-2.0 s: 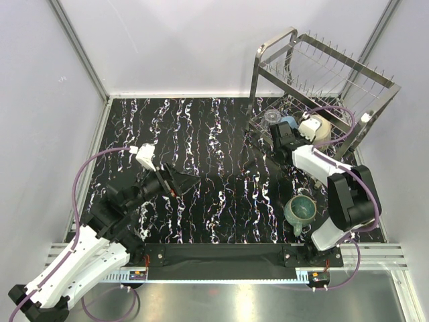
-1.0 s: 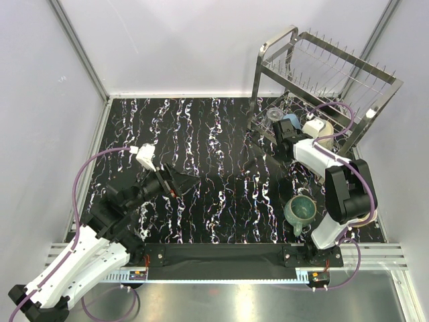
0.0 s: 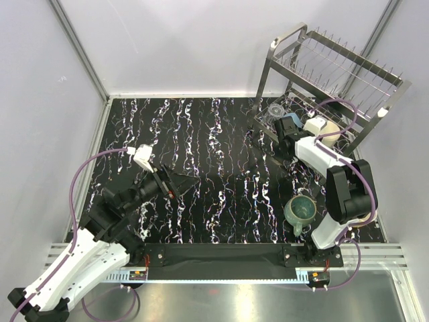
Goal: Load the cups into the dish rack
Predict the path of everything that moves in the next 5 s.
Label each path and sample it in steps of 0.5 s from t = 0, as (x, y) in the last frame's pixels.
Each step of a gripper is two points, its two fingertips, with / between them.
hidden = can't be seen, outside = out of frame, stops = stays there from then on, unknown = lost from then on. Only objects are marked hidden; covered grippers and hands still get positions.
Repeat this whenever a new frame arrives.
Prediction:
robot's left gripper: (185, 177)/(198, 178) (185, 178)/(198, 179) (185, 179)/(198, 180) (184, 179)/(197, 180) (185, 179)/(197, 180) (186, 179)/(199, 180) (189, 178)/(202, 178) (193, 177)/(206, 178) (193, 179)/(205, 180) stops
robot's right gripper: (308, 150)/(315, 154) (293, 148)/(308, 154) (285, 150)/(304, 156) (284, 137)/(305, 145) (279, 89)/(305, 95) (294, 74)/(325, 74) (298, 71)/(327, 74) (392, 80)/(417, 101) (385, 111)/(398, 135) (398, 92)/(412, 116) (375, 99)/(383, 117)

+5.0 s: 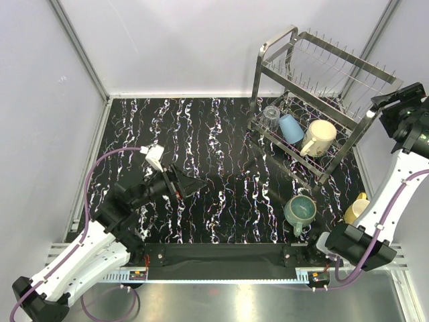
cream mug: (319, 138) (319, 138) (315, 139) (310, 141) stops
robot's right gripper: (375, 99)/(383, 117) (371, 101)/(372, 106) (365, 102)/(366, 108) (357, 106)/(358, 111) (359, 117)/(375, 139) (357, 98)/(375, 114) (247, 114)/(265, 117) (258, 133)/(259, 133) (262, 120)/(262, 120) (275, 112)/(275, 112) (281, 115)/(281, 115)

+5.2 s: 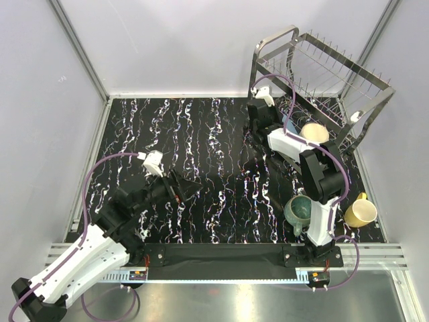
robot's right gripper: (282, 115)/(282, 115) (281, 117)/(281, 117) (284, 120)/(284, 120) (287, 127)/(287, 127) (280, 113)/(280, 113) (280, 113)/(280, 113) (281, 117)/(281, 117) (288, 120)/(288, 120) (296, 127)/(296, 127) (298, 130)/(298, 130) (294, 131)/(294, 131)

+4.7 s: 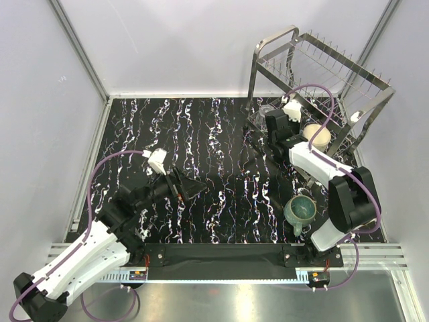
green mug: (300, 213) (300, 213) (300, 213) (300, 213) (300, 213) (300, 213) (302, 211) (301, 213) (298, 214) (276, 208) (221, 162)
robot's left gripper: (193, 184)/(205, 185) (193, 184)/(206, 185) (195, 186)/(209, 186) (225, 197)/(241, 202) (249, 203)/(270, 208) (272, 211)/(294, 217) (278, 210)/(301, 214) (281, 208)/(301, 209) (286, 209)/(290, 209) (266, 206)/(268, 207) (217, 154)/(218, 154)
robot's right gripper: (298, 131)/(298, 131) (293, 132)/(293, 132) (292, 135)/(297, 135) (287, 142)/(300, 141) (293, 124)/(313, 126) (330, 137)/(352, 139) (328, 151)/(350, 153) (327, 155)/(349, 156) (327, 158)/(349, 158) (314, 156)/(335, 155) (255, 163)/(266, 159)

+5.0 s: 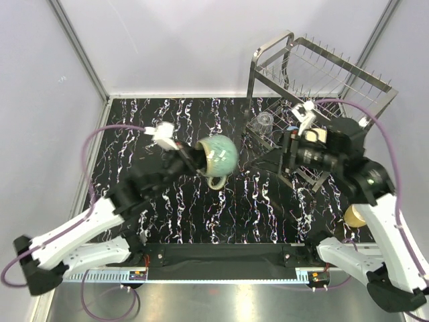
green mug: (217, 158) (187, 144) (182, 137) (182, 134) (182, 134) (185, 137) (214, 109) (304, 48) (347, 60) (346, 76) (346, 79)
robot's left gripper: (212, 152)/(214, 152) (188, 136)/(189, 136) (189, 130)/(189, 130) (191, 128)/(191, 128) (192, 130)/(192, 129) (190, 141)/(191, 132) (182, 151)/(186, 141) (186, 159)/(192, 153) (192, 167)/(205, 165) (192, 168)/(206, 168) (192, 169)/(206, 168)
robot's right gripper: (252, 163)/(262, 159) (203, 172)/(208, 164) (196, 158)/(196, 153) (193, 156)/(194, 153) (193, 157)/(193, 156) (196, 157)/(197, 155) (217, 130)/(221, 128) (300, 66)/(306, 65) (342, 78)/(348, 78) (340, 91)/(346, 92) (337, 95)/(343, 96)

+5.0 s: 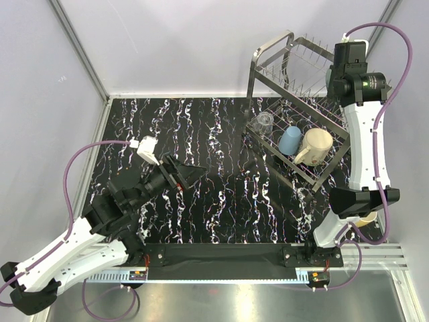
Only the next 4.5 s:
yellow mug: (361, 211) (361, 211) (361, 211) (361, 211) (361, 211) (361, 211) (361, 211) (361, 211) (362, 211) (395, 178)
robot's left gripper: (192, 169)/(206, 168) (192, 169)/(205, 169) (192, 170)/(205, 170) (196, 179)/(209, 179) (194, 188)/(207, 189) (194, 194)/(206, 195) stops
robot's right gripper: (337, 95)/(343, 96) (334, 89)/(354, 91) (356, 79)/(378, 86) (407, 124)/(418, 136) (387, 194)/(393, 206) (374, 187)/(380, 201) (363, 192)/(368, 204) (359, 195)/(363, 205) (359, 203)/(359, 203) (390, 176)/(390, 177)

